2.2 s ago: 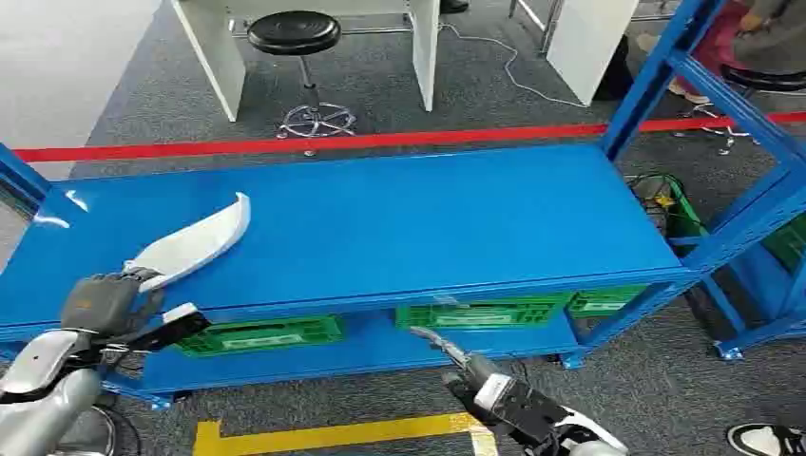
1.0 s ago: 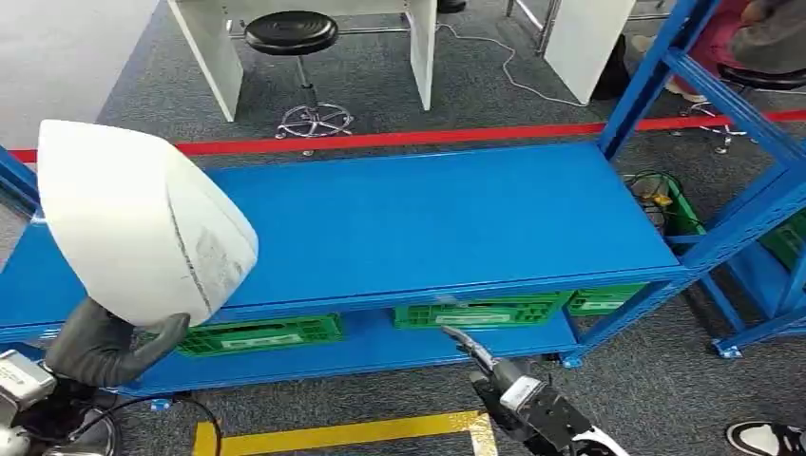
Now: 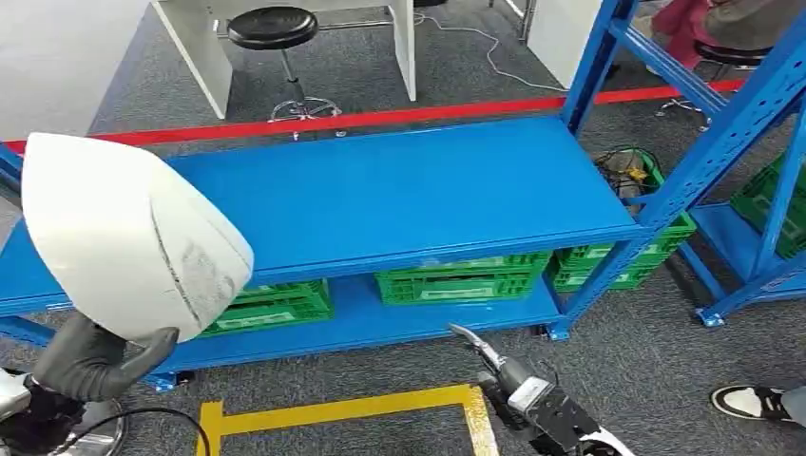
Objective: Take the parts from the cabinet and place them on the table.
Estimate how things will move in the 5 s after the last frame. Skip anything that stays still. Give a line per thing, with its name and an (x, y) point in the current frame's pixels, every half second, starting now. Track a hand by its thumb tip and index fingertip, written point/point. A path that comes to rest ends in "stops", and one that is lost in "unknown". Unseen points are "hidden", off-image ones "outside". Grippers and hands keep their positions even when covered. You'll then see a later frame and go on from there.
white curved mirror cover: (130, 236) (121, 232) (115, 230) (111, 231) (106, 232) (101, 233) (97, 240) (94, 251) (91, 262) (94, 269) (91, 275)
left robot hand: (173, 333)/(123, 295) (168, 329)/(119, 292) (165, 328)/(116, 292) (164, 330)/(115, 293) (158, 330)/(110, 294) (151, 331)/(103, 296) (148, 337)/(100, 302) (147, 347)/(98, 313) (146, 357)/(96, 323) (151, 363)/(100, 329) (148, 368)/(98, 334)
right robot hand: (480, 375)/(448, 325) (482, 376)/(448, 324) (483, 377)/(446, 324) (481, 378)/(442, 325) (478, 381)/(439, 326) (475, 385)/(436, 327) (479, 389)/(440, 329) (489, 394)/(448, 333) (499, 398)/(457, 336) stops

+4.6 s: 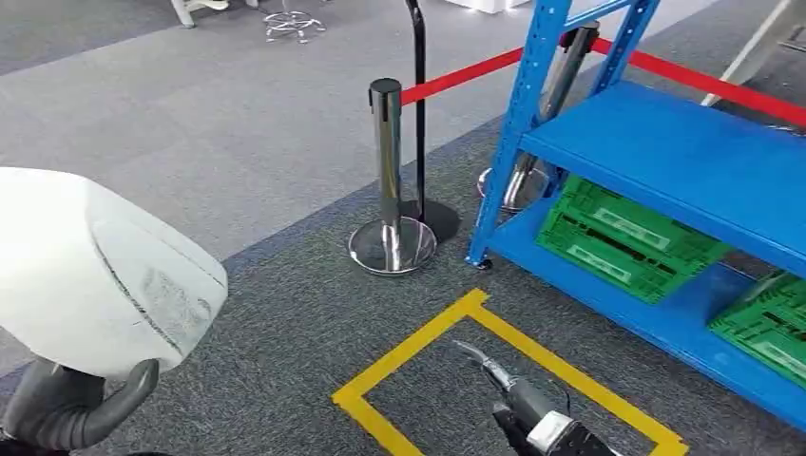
left robot hand: (152, 364)/(101, 330) (147, 369)/(97, 335) (149, 368)/(98, 334) (146, 370)/(97, 336) (144, 373)/(95, 339) (142, 374)/(93, 340) stops
right robot hand: (496, 407)/(452, 340) (501, 399)/(461, 336) (494, 403)/(455, 336) (501, 399)/(463, 333) (496, 404)/(457, 334) (492, 406)/(452, 335) (492, 404)/(452, 334) (479, 408)/(453, 335) (457, 417)/(452, 334) (451, 421)/(455, 335) (446, 422)/(457, 334)

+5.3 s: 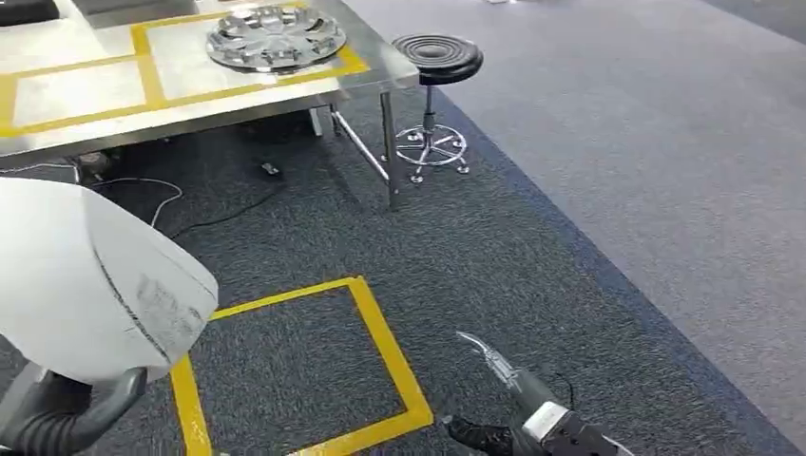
right robot hand: (445, 421)/(456, 331) (447, 423)/(457, 335) (449, 421)/(457, 337) (466, 412)/(461, 333) (494, 400)/(459, 332) (508, 394)/(463, 331) stops

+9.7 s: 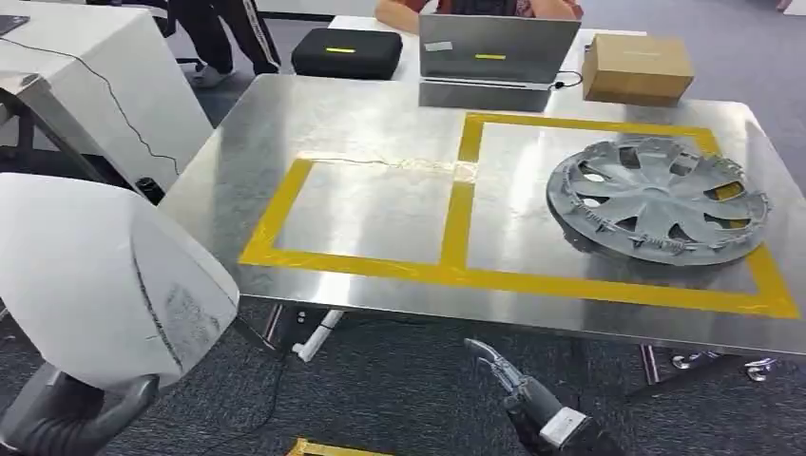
white curved mirror cover: (110, 281) (112, 282) (42, 228) (32, 193) (114, 191) (192, 209) (246, 232) (276, 237) (291, 244) (291, 250) (278, 251)
left robot hand: (152, 379)/(107, 344) (152, 382)/(108, 346) outside outside (92, 247)/(81, 220) (166, 255)/(159, 233) (216, 266)/(214, 249) (235, 267)/(241, 250) (243, 269)/(245, 244) (243, 269)/(230, 226) (243, 260)/(209, 196)
right robot hand: (506, 402)/(465, 340) (513, 398)/(470, 338) (502, 397)/(460, 338) (495, 399)/(450, 340) (492, 402)/(444, 344) (488, 401)/(440, 344) (486, 400)/(440, 343) (490, 401)/(443, 344) stops

